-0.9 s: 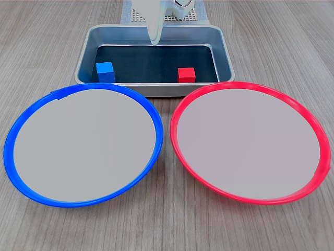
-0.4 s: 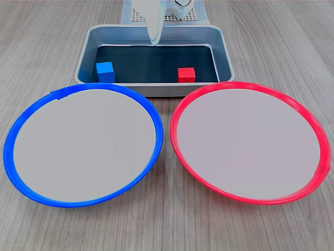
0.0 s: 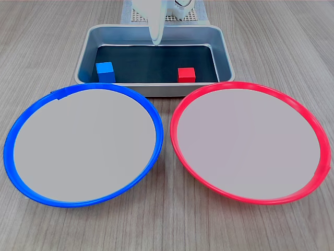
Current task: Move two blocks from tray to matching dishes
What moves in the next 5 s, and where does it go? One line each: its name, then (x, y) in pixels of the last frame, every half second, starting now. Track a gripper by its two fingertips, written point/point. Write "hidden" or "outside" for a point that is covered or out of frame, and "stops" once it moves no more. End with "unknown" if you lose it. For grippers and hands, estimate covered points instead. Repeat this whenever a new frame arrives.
red cube: (186, 76) (186, 76) (184, 75) (213, 58) (228, 98) (238, 154) (240, 165) stops
blue cube: (105, 73) (105, 73) (105, 73) (105, 73) (105, 73) (105, 73) (105, 73) (108, 70) (113, 70) (92, 122) (86, 156)
white robot gripper: (157, 45)/(156, 43) (181, 51)/(174, 44) (190, 77)/(181, 64) (219, 65)/(208, 52) (186, 44)/(180, 40) (134, 23)/(136, 31) (111, 50)/(115, 49) (102, 79)/(105, 67) (111, 79)/(113, 67) (90, 111)/(99, 98) (128, 68)/(123, 65)

